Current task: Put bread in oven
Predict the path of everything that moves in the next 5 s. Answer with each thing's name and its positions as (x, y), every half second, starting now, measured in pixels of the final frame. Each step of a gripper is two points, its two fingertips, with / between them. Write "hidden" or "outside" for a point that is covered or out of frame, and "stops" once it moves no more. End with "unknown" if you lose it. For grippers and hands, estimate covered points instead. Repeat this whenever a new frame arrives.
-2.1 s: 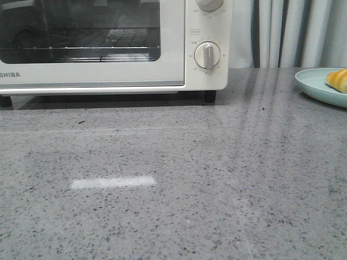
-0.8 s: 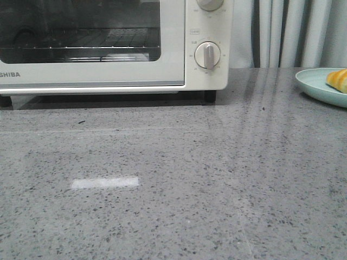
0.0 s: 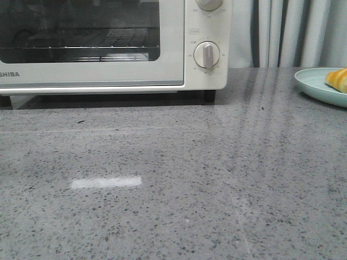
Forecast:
oven door with glass window: (89, 41) (89, 41) (89, 41) (89, 70) (89, 99) (89, 116) stops
golden croissant bread: (343, 81) (343, 81) (343, 81) (343, 81) (343, 81) (343, 81) (343, 81) (321, 75) (210, 48) (99, 20) (45, 9)

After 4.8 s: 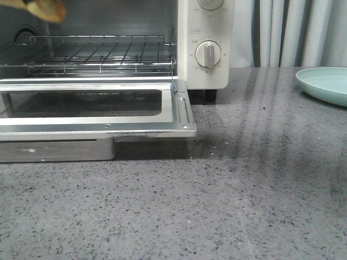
golden croissant bread: (33, 3) (63, 18) (80, 32) (80, 39) stops
right gripper: (27, 4)/(55, 1) (72, 28)/(96, 23) (89, 33)/(123, 28) (74, 19)/(126, 15) outside outside outside outside outside outside outside

